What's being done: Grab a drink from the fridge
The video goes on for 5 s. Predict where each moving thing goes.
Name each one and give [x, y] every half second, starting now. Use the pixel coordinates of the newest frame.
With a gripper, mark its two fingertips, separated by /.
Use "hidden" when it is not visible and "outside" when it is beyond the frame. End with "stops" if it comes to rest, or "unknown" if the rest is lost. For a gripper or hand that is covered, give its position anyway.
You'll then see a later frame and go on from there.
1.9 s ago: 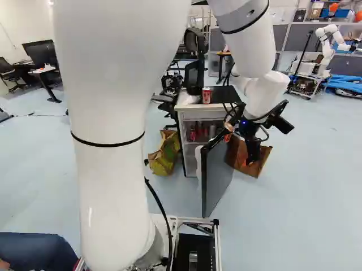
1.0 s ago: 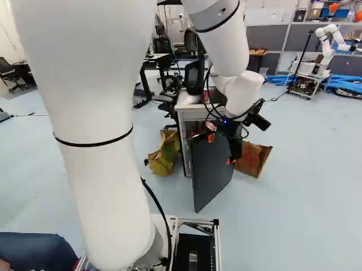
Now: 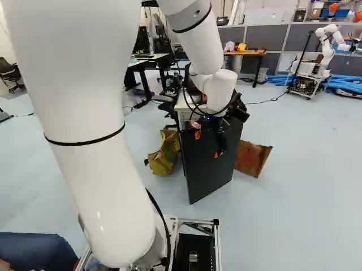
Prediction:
black mini fridge door: [212, 156] [210, 154] [210, 152] [209, 150] [209, 149] [209, 147] [210, 146] stops
black gripper with orange fingertips: [197, 137]/[215, 156] [192, 135]/[212, 152] [189, 134]/[209, 147] [186, 131]/[207, 142] [185, 127]/[207, 136] [184, 123]/[206, 130] [184, 118]/[206, 124] [184, 114]/[206, 120] [184, 113]/[206, 118] [184, 114]/[207, 118] [185, 113]/[209, 116]

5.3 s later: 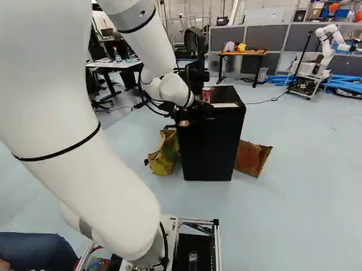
black gripper with orange fingertips: [187, 110]/[212, 111] [192, 100]/[216, 100] [195, 97]/[218, 96] [196, 96]/[219, 94] [197, 95]/[219, 94] [198, 96]/[220, 95] [198, 96]/[220, 95] [199, 97]/[219, 96] [200, 97]/[218, 96] [203, 96]/[214, 96] [202, 95]/[214, 95]

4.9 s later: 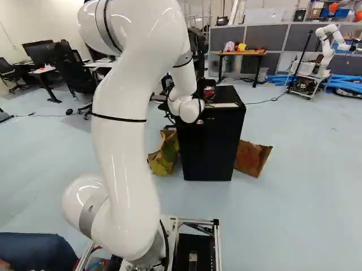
red soda can: [208, 94] [208, 91] [207, 91] [205, 91] [200, 91] [189, 94] [178, 102] [172, 109] [167, 116] [165, 118] [165, 119]
black gripper with orange fingertips: [203, 96]/[214, 95] [202, 93]/[214, 93] [202, 93]/[214, 92] [199, 93]/[212, 92] [194, 93]/[206, 93] [184, 97]/[196, 96] [172, 104]/[185, 104] [166, 111]/[179, 111] [161, 118]/[174, 117] [159, 120]/[172, 119] [159, 121]/[172, 120]

